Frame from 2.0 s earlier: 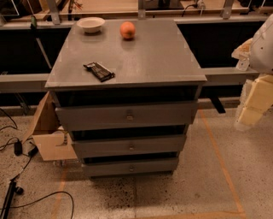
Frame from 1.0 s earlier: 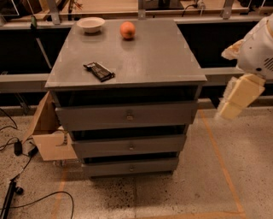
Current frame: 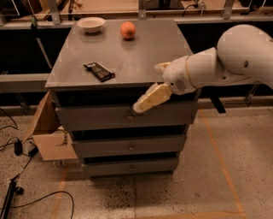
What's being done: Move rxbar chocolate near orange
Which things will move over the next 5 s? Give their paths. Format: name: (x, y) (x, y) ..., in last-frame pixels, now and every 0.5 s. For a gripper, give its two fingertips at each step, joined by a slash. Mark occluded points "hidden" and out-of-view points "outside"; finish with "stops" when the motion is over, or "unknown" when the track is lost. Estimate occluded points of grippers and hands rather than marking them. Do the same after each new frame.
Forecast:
robot gripper: (136, 109)/(156, 67) (123, 103)/(144, 62) (113, 96)/(137, 57) (98, 82)/(127, 50) (86, 75)/(119, 50) (86, 76)/(115, 55) (86, 77)/(112, 61) (92, 74)/(103, 67) (94, 72)/(102, 67) stops

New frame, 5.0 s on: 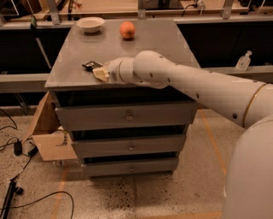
black rxbar chocolate bar: (98, 70) (98, 70) (98, 70) (98, 70) (98, 70) (105, 59) (125, 29) (144, 6) (148, 10) (149, 19) (147, 24)
robot gripper: (94, 71)/(102, 67) (94, 71)/(102, 67) (94, 71)/(102, 67) (94, 71)/(102, 67) (94, 71)/(102, 67) (101, 62)/(109, 56) (119, 32)/(131, 24) (137, 12)/(151, 2) (143, 15)/(154, 8) (144, 21)/(153, 16) (143, 26)/(151, 22)

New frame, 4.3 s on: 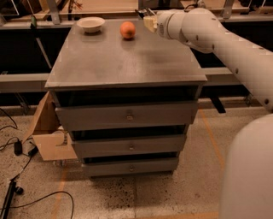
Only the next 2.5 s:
black rxbar chocolate bar: (149, 17) (147, 22) (145, 28) (143, 33) (142, 45) (142, 45)
robot gripper: (145, 19)/(154, 15) (143, 24)/(151, 20) (142, 29)/(149, 25) (139, 34)/(146, 30) (134, 38)/(147, 32) (130, 37)/(154, 30)

